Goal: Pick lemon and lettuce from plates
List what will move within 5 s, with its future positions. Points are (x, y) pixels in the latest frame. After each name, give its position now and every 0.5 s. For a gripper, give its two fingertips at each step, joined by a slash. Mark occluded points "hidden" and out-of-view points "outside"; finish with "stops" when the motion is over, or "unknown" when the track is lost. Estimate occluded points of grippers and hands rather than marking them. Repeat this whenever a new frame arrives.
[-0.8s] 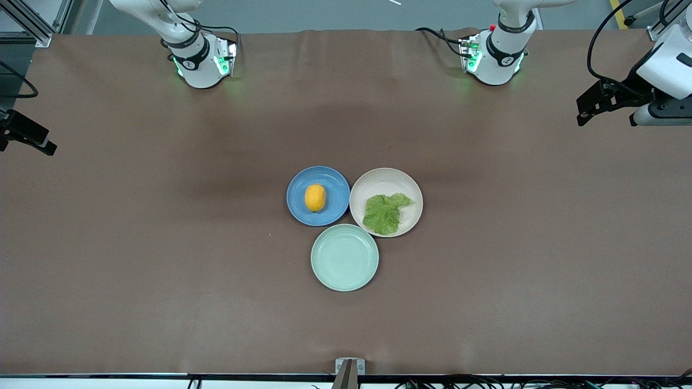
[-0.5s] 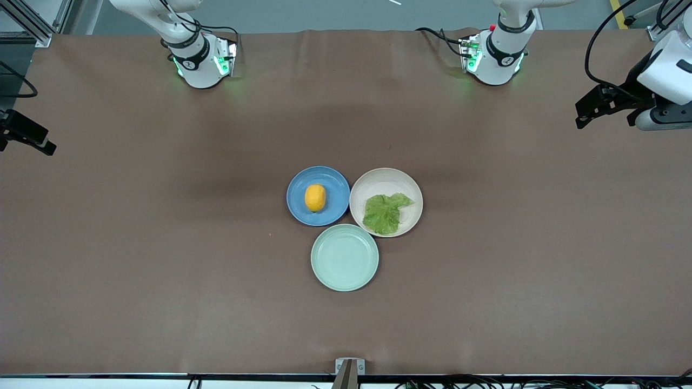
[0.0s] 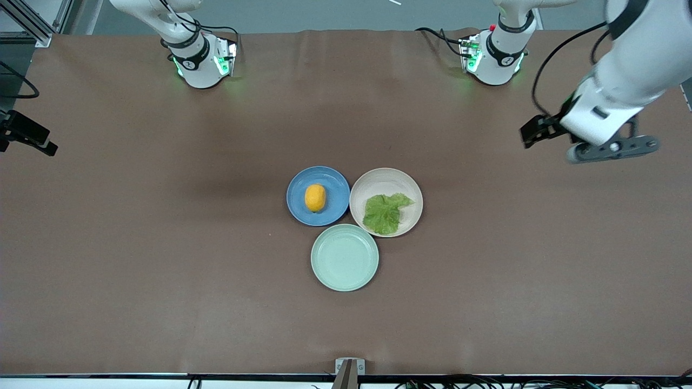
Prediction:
yellow lemon: (315, 198) (315, 198) (315, 198) (315, 198) (315, 198) (315, 198) (289, 195) (190, 194) (135, 209) (151, 215) (155, 216)
green lettuce leaf: (385, 213) (385, 213) (385, 213) (385, 213) (385, 213) (387, 213) (406, 222) (462, 243) (502, 246) (507, 246) (509, 249)
robot's left gripper: (527, 145)/(569, 140) (466, 187)/(499, 173) (416, 212)/(442, 194) (393, 219)/(410, 200) (387, 220)/(398, 203) (393, 216)/(396, 210) (409, 222)/(409, 222) (480, 245)/(480, 243) (522, 247)/(522, 246) (519, 248)/(521, 243) (547, 267)/(565, 247)
robot's right gripper: (9, 148)/(54, 152) (76, 182)/(119, 181) (195, 184)/(233, 181) (267, 196)/(298, 194) (295, 200)/(323, 200) (309, 200)/(327, 200) (300, 195)/(318, 195) (163, 199)/(184, 199) (122, 213)/(141, 212) (143, 218)/(160, 217) (147, 221)/(164, 220)

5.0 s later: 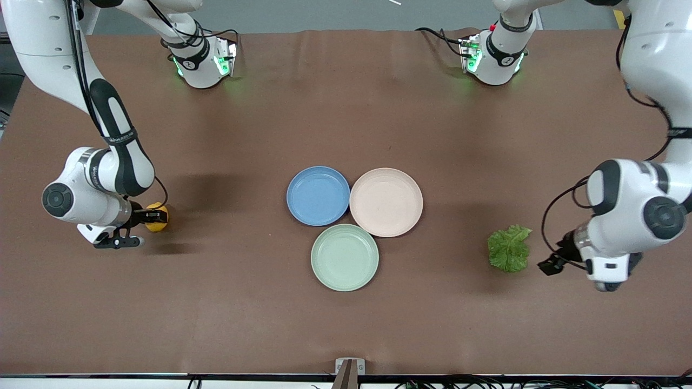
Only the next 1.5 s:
robot's left gripper: (543, 266)/(560, 247) (602, 244)/(632, 225) (617, 183)/(661, 173) (577, 127)/(622, 122)
robot's right gripper: (146, 221)/(164, 220) (134, 220)/(161, 219) (81, 188)/(115, 187) (18, 158)/(59, 160)

